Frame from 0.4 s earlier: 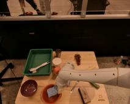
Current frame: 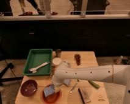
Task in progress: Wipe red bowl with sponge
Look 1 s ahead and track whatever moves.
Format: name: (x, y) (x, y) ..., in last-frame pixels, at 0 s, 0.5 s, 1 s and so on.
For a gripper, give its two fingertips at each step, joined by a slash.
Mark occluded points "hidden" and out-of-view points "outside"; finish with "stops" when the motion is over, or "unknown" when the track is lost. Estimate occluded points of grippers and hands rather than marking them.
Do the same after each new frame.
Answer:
blue sponge: (49, 91) (47, 93) (50, 94)
robot's right gripper: (53, 88)/(53, 88) (51, 90)/(50, 89) (54, 92)/(53, 91)

